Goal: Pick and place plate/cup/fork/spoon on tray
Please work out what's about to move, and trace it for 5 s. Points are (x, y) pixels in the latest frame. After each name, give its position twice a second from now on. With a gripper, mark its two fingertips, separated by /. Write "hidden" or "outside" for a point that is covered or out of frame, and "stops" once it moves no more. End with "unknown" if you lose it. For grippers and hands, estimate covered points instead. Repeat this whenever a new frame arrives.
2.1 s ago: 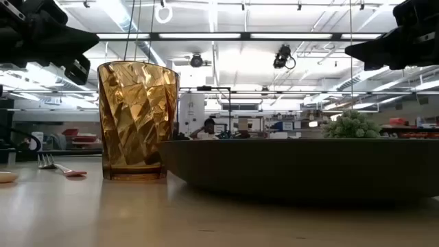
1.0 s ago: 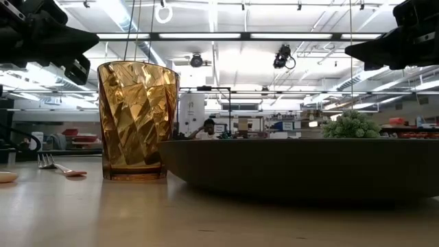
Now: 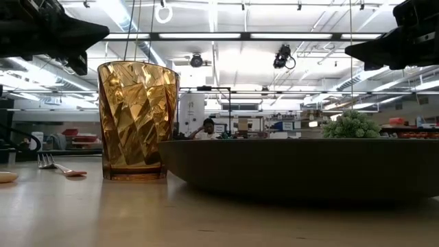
amber faceted cup: (138, 121) (138, 121) (138, 121) (138, 121) (138, 121) (138, 121) (138, 121) (138, 121) (138, 121) (136, 116) (141, 95)
robot's left gripper: (108, 30)/(107, 29) (107, 23)/(106, 21) (110, 29)/(110, 28) (119, 53)/(119, 52) (135, 64)/(135, 63) (149, 66)/(148, 53) (153, 64)/(153, 51) (150, 86)/(148, 74) (148, 99)/(146, 89) (142, 101)/(142, 101) (147, 81)/(147, 80)
robot's right gripper: (345, 52)/(344, 53) (345, 52)/(344, 52) (351, 15)/(350, 16) (352, 8)/(352, 9) (326, 38)/(326, 39) (322, 45)/(322, 46) (320, 37)/(320, 38) stops

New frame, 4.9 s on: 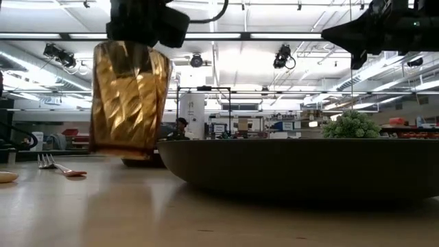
amber faceted cup: (129, 99) (183, 89) (219, 112) (246, 118) (265, 124) (271, 133) (270, 137) (269, 137) (270, 137) (270, 137) (279, 137)
robot's left gripper: (139, 88)/(139, 88) (184, 81)/(184, 80) (213, 100)/(214, 100) (240, 103)/(240, 103) (257, 107)/(257, 107) (260, 116)/(261, 116) (262, 113)/(267, 112) (243, 95)/(246, 94) (238, 128)/(241, 128) (259, 137)/(264, 136) (268, 135)/(273, 134)

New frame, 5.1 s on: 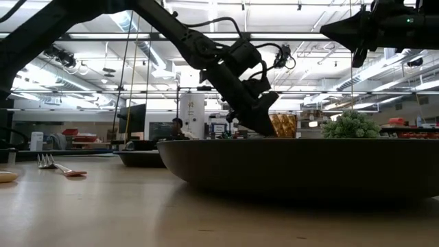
amber faceted cup: (281, 137) (285, 137) (288, 137) stops
robot's left gripper: (269, 135)/(274, 134) (273, 129)/(278, 128) (274, 125)/(279, 125) (275, 139)/(280, 139) (268, 140)/(273, 139) (224, 116)/(227, 112) (181, 128)/(185, 125) (193, 127)/(206, 120) (187, 145)/(205, 137) (193, 161)/(199, 159) (207, 147)/(208, 146)
robot's right gripper: (320, 30)/(320, 31) (321, 30)/(321, 30) (321, 27)/(321, 27) (322, 25)/(322, 25) (322, 24)/(322, 25) (322, 23)/(322, 23) (323, 19)/(323, 20) (317, 34)/(317, 35) (318, 33)/(317, 33) (318, 30)/(318, 30) (318, 29)/(318, 30)

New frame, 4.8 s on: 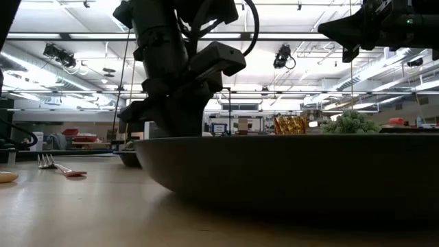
dark round plate: (316, 176) (288, 152) (269, 136) (278, 149) (279, 154) stops
robot's left gripper: (196, 159)/(197, 159) (224, 119)/(224, 118) (214, 135)/(215, 135) (221, 142)/(226, 140) (205, 120)/(213, 116) (152, 116)/(156, 116) (127, 102)/(127, 102) (111, 102)/(113, 102) (183, 87)/(181, 88) (149, 100)/(146, 101) (74, 122)/(70, 123)
robot's right gripper: (318, 29)/(318, 30) (318, 28)/(318, 29) (318, 25)/(318, 25) (318, 23)/(318, 24) (318, 24)/(318, 24) (318, 23)/(318, 23) (318, 21)/(318, 21) (320, 19)/(319, 20) (320, 15)/(320, 15) (319, 23)/(319, 23) (319, 19)/(319, 19)

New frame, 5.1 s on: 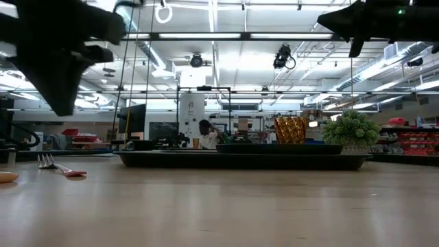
fork with red handle: (61, 167) (61, 167) (61, 167) (61, 167) (60, 167) (68, 156) (72, 151) (74, 151) (88, 132) (118, 126) (151, 127)
robot's left gripper: (65, 116)/(61, 117) (56, 131)/(50, 132) (72, 150)/(53, 150) (65, 171)/(45, 173) (55, 173)/(49, 173) (65, 160)/(63, 160) (64, 155)/(62, 155) (63, 154)/(60, 154) (80, 130)/(78, 130) (113, 121)/(111, 121) (160, 121)/(159, 121)
robot's right gripper: (319, 19)/(319, 20) (315, 25)/(315, 25) stops

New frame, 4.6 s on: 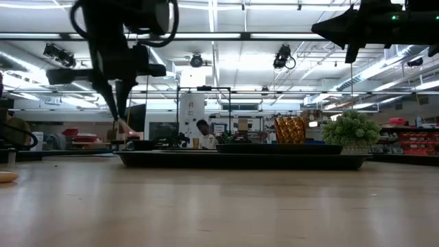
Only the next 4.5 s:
fork with red handle: (124, 126) (157, 128) (184, 132) (187, 149) hidden hidden hidden hidden hidden hidden
robot's left gripper: (121, 121)/(120, 121) (168, 121)/(166, 121) (186, 132)/(185, 132) (192, 150)/(190, 150) (197, 148)/(187, 151) (201, 112)/(196, 117) (191, 75)/(193, 72) (141, 80)/(148, 73) (7, 113)/(20, 108) outside
robot's right gripper: (313, 27)/(313, 28) (313, 27)/(313, 27) (313, 27)/(313, 27) (308, 33)/(308, 34) (306, 34)/(306, 34) (306, 33)/(306, 34) (313, 14)/(313, 14) (315, 0)/(315, 0) (312, 5)/(312, 5) (312, 3)/(312, 3)

